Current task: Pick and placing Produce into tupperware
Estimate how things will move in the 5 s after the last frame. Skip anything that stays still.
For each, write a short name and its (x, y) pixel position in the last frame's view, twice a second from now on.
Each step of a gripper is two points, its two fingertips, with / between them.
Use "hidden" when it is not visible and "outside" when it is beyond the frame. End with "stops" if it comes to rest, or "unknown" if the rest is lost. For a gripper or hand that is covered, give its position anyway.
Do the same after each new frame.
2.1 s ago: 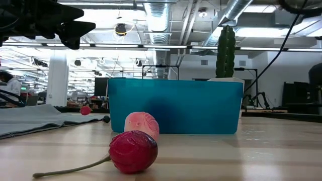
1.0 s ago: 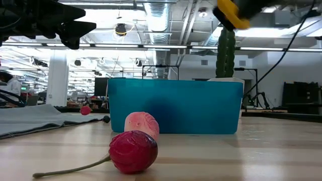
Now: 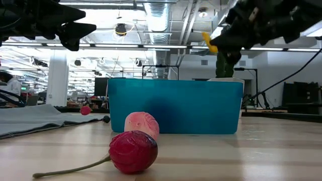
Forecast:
yellow toy banana: (209, 43) (208, 56) (208, 58) (207, 44) (218, 11) (208, 2) (186, 14) (188, 21) (199, 72) hidden hidden
robot's left gripper: (96, 26)/(86, 15) (97, 28)/(88, 17) (98, 30)/(90, 18) (98, 30)/(90, 19) (97, 31)/(90, 21) (98, 32)/(91, 22) (98, 34)/(91, 24) (98, 34)/(91, 24) (98, 36)/(91, 26) stops
robot's right gripper: (210, 43)/(209, 46) (208, 57)/(208, 60) (207, 57)/(207, 60) (207, 44)/(206, 47) (218, 13)/(215, 15) outside/(205, 2) (184, 16)/(184, 22) (189, 31)/(187, 35) (193, 66)/(194, 70) (186, 59)/(188, 73) (178, 65)/(182, 73)

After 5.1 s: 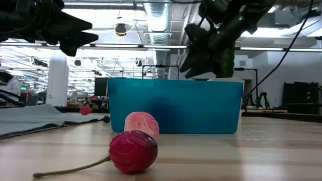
robot's left gripper: (98, 36)/(93, 26) (99, 23)/(95, 11) (99, 28)/(96, 16) (99, 28)/(96, 17) (99, 30)/(96, 18) (99, 30)/(96, 18) (99, 30)/(96, 18) (99, 29)/(96, 18) (99, 30)/(96, 17) stops
robot's right gripper: (180, 71)/(185, 77) (179, 72)/(183, 77) (169, 88)/(173, 92) (172, 97)/(177, 99) (179, 102)/(184, 104) (175, 100)/(180, 103) (176, 101)/(181, 104) (177, 101)/(182, 105) (175, 95)/(179, 99) (175, 94)/(180, 99) (176, 102)/(181, 107)

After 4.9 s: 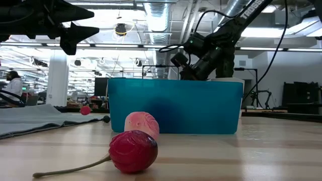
red toy strawberry: hidden hidden hidden hidden hidden hidden hidden (284, 117) (307, 118) (303, 118) (304, 118)
robot's left gripper: (99, 29)/(95, 15) (99, 33)/(94, 20) (99, 35)/(94, 23) (99, 37)/(94, 25) (98, 40)/(94, 28) (98, 40)/(93, 28) (98, 40)/(93, 28) (97, 43)/(92, 31) (97, 44)/(92, 32) (98, 41)/(93, 28) (98, 41)/(93, 28)
robot's right gripper: (175, 95)/(180, 100) (171, 112)/(176, 116) (174, 111)/(174, 112) (171, 104)/(171, 104) (172, 96)/(177, 101) (172, 105)/(181, 112) (180, 118)/(183, 119) (204, 105)/(205, 105) (254, 90)/(254, 90) (306, 97)/(304, 90) (305, 98)/(315, 92)

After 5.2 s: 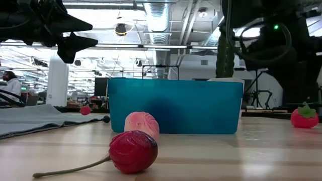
red toy strawberry: (304, 118) (304, 118) (304, 117) (304, 117) (304, 117) (303, 117) (287, 103) (250, 69) (218, 37) (204, 19) (183, 10)
robot's left gripper: (98, 41)/(93, 28) (97, 41)/(92, 28) (97, 41)/(92, 28) (97, 41)/(92, 28) (97, 42)/(92, 29) (97, 42)/(92, 29) (97, 42)/(92, 29) (97, 42)/(92, 29) (98, 46)/(97, 36) (97, 48)/(100, 40) (97, 46)/(100, 38)
robot's right gripper: (299, 102)/(311, 96) (315, 109)/(320, 104) (309, 108)/(309, 108) (317, 111)/(313, 105) (313, 109)/(303, 104) (299, 109)/(297, 107) (285, 103)/(285, 103) (235, 47)/(235, 47) (223, 19)/(223, 19) (208, 13)/(208, 13) (190, 15)/(190, 15)

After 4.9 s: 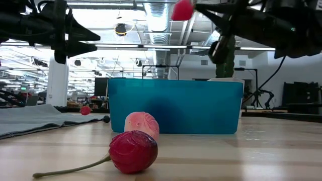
robot's left gripper: (97, 47)/(100, 38) (98, 40)/(100, 31) (98, 40)/(100, 32) (97, 41)/(100, 33) (98, 42)/(101, 34) (98, 42)/(101, 34) (98, 43)/(101, 35) (99, 42)/(102, 33) (100, 41)/(102, 32) (99, 49)/(102, 40) (98, 49)/(97, 31)
robot's right gripper: (196, 6)/(195, 7) (181, 55)/(181, 56) (183, 82)/(183, 83) (173, 66)/(174, 71) (163, 69)/(166, 72) (171, 85)/(175, 87) (167, 75)/(169, 77) (202, 7)/(201, 12) (244, 5)/(239, 12) (251, 31)/(245, 36) (252, 57)/(246, 61)

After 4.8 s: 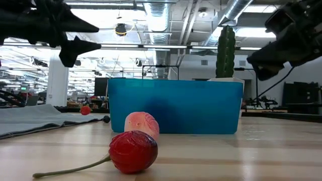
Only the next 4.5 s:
robot's left gripper: (101, 46)/(99, 31) (87, 41)/(85, 19) (61, 15)/outside outside outside outside outside outside outside outside
robot's right gripper: (253, 55)/(248, 60) (252, 62)/(246, 66) (251, 65)/(246, 69) stops

